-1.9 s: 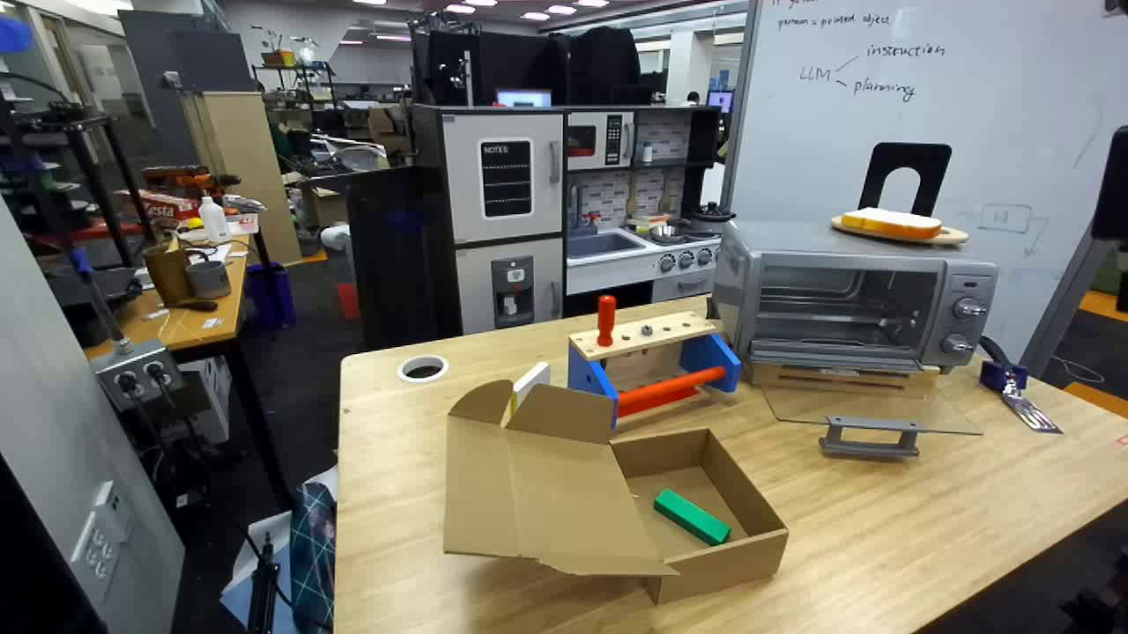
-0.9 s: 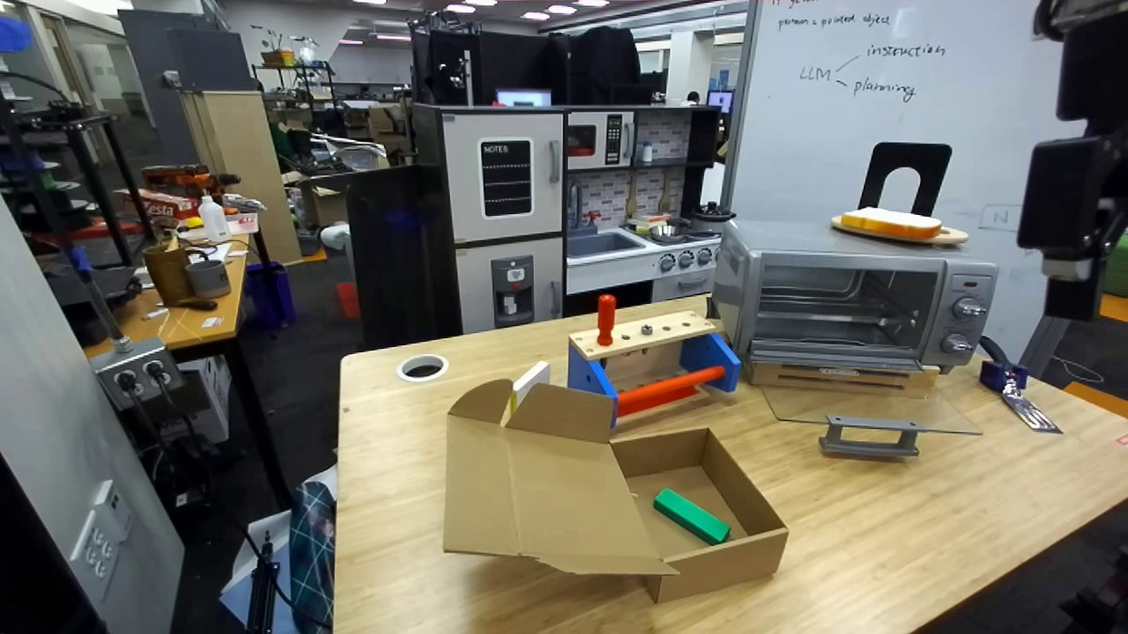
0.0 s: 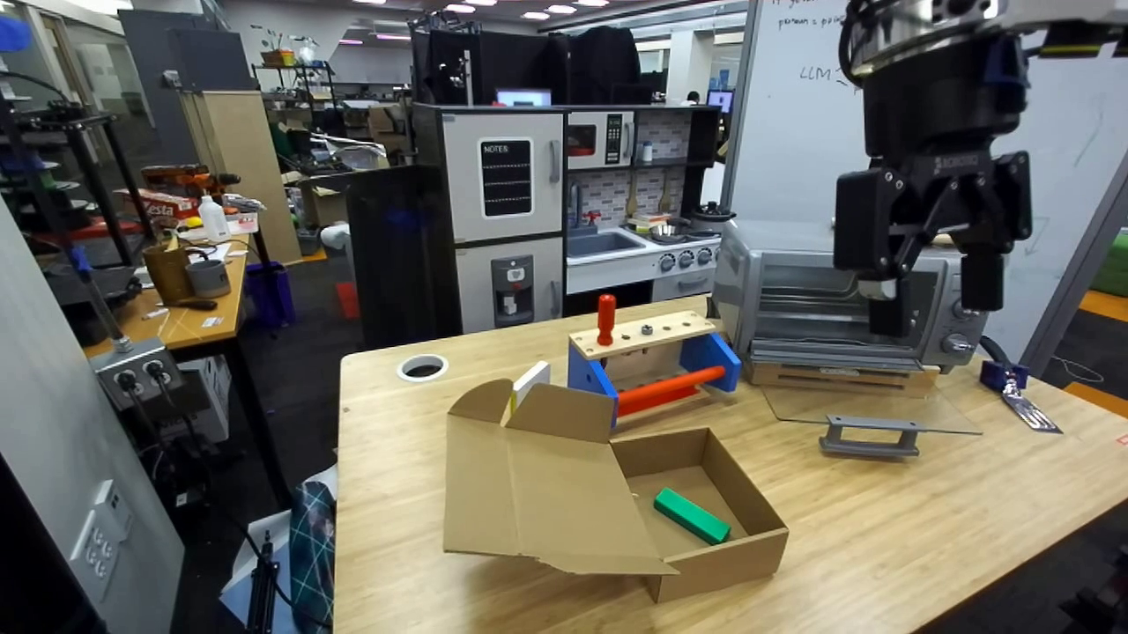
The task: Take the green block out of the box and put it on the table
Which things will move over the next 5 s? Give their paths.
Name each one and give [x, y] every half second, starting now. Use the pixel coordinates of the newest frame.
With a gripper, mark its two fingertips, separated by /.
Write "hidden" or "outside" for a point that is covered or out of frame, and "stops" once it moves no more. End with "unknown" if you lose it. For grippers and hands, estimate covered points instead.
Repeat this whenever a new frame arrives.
gripper: [971, 307]/[889, 331] [968, 302]/[896, 329] [903, 253]/[853, 276] [815, 259]/[768, 283] [810, 256]/[762, 280] [794, 250]/[745, 273] [759, 250]/[709, 271] [759, 254]/[710, 275] [756, 276]/[707, 298] [751, 301]/[703, 326] [744, 329]/[694, 353]

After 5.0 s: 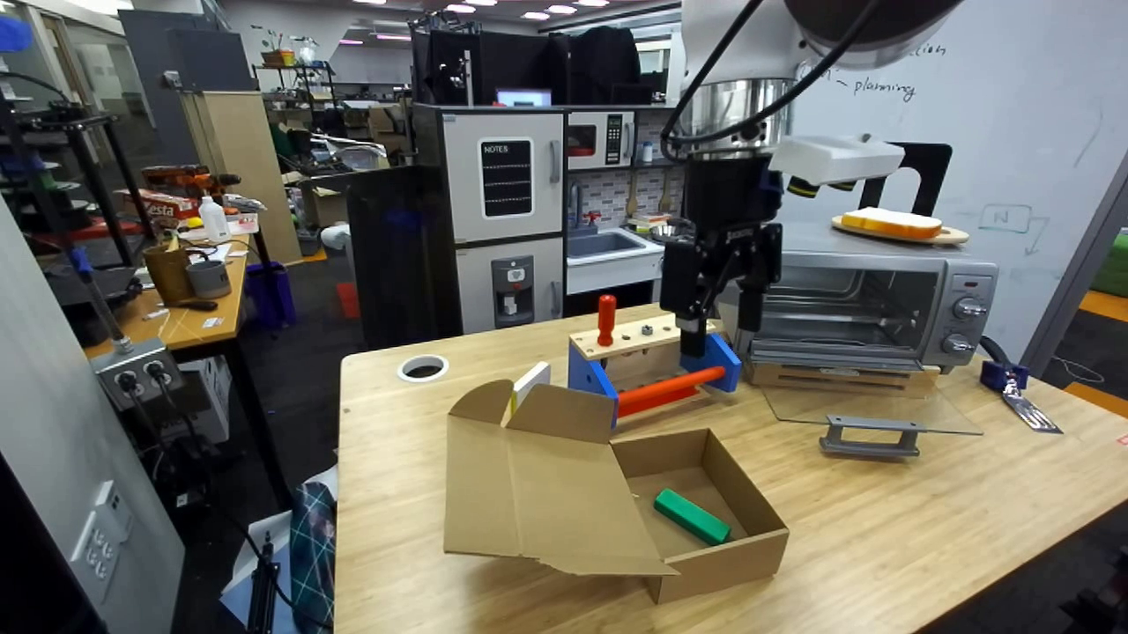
gripper: [744, 329]/[694, 353] [743, 328]/[692, 351] [742, 328]/[691, 351] [744, 331]/[692, 353] [726, 364]/[675, 387] [714, 385]/[663, 409] [713, 385]/[662, 410] [714, 386]/[662, 411] [720, 409]/[668, 434] [721, 437]/[668, 462] [723, 446]/[671, 471]

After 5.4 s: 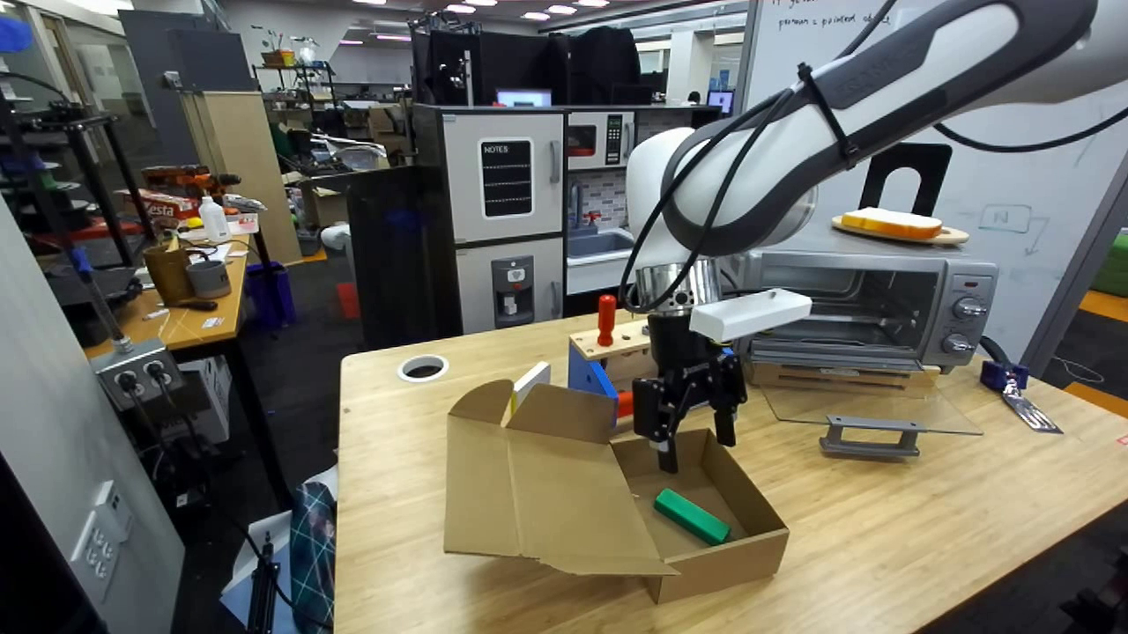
gripper: [723, 446]/[672, 471] [722, 448]/[672, 474] [716, 471]/[666, 497] [696, 461]/[649, 485] [695, 468]/[649, 493] [701, 482]/[655, 508] [705, 500]/[659, 528] [707, 499]/[661, 526] [710, 495]/[664, 521] [711, 497]/[666, 523] [711, 504]/[667, 530]

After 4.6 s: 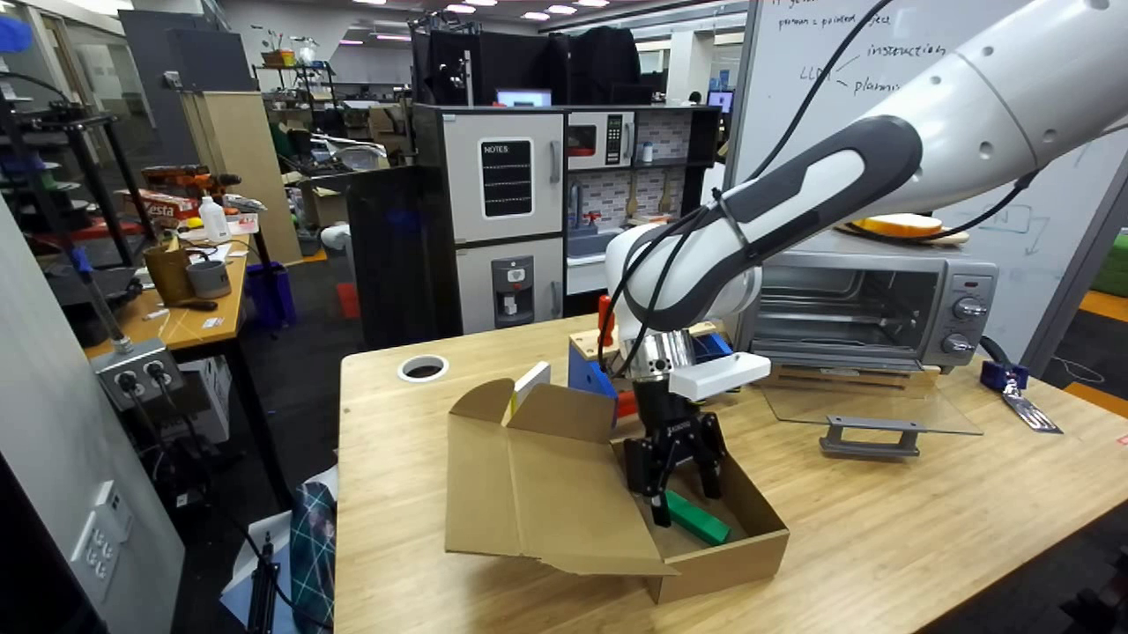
green block: [693, 516] [693, 516] [693, 516] [694, 513] [694, 510] [693, 509] [690, 509] [689, 508] [684, 511] [678, 498] [692, 479]
cardboard box with lid: [608, 493] [607, 495] [608, 493] [610, 488] [610, 484] [608, 479] [602, 475] stops
gripper: [710, 500]/[666, 526] [711, 504]/[667, 530] [711, 503]/[668, 529] [713, 501]/[671, 527] [714, 502]/[671, 527] [714, 503]/[673, 527] [706, 513]/[685, 526] [703, 517]/[688, 526] [698, 520]/[682, 530] [689, 503]/[674, 513] [701, 480]/[685, 490]

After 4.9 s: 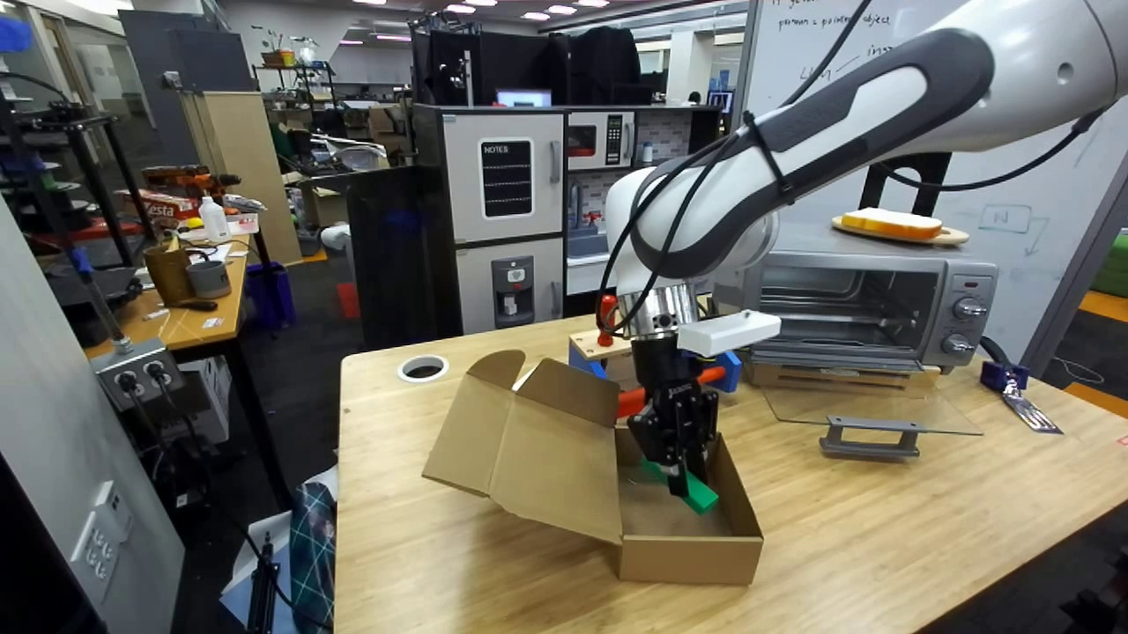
green block: [680, 481] [723, 473] [781, 481] [800, 481] [798, 498] [789, 516] [775, 521] stops
cardboard box with lid: [594, 472] [594, 472] [594, 472] [594, 472] [594, 472] [590, 473] [575, 476] [553, 487] [528, 501] [515, 502] [515, 502]
gripper: [696, 486]/[681, 495] [733, 473]/[716, 483] [801, 489]/[780, 495] [815, 484]/[792, 488] [823, 500]/[799, 503] [802, 529]/[779, 531] [793, 529]/[765, 530] [795, 524]/[735, 523] stops

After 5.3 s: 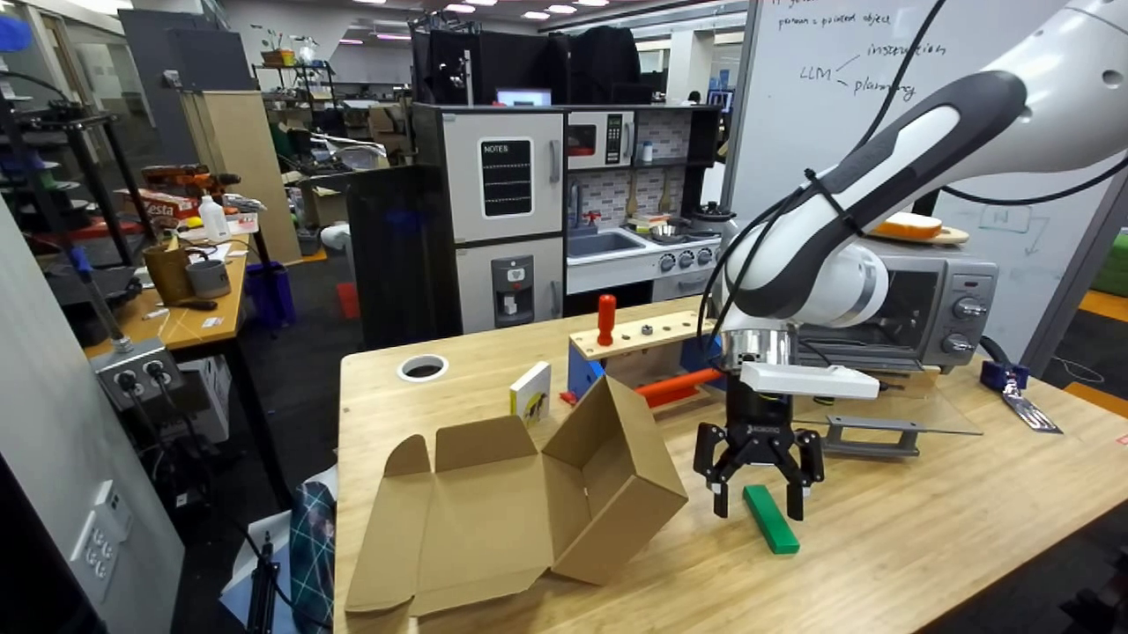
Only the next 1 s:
gripper: [793, 520]/[726, 518] [805, 496]/[736, 494] [850, 481]/[777, 479]

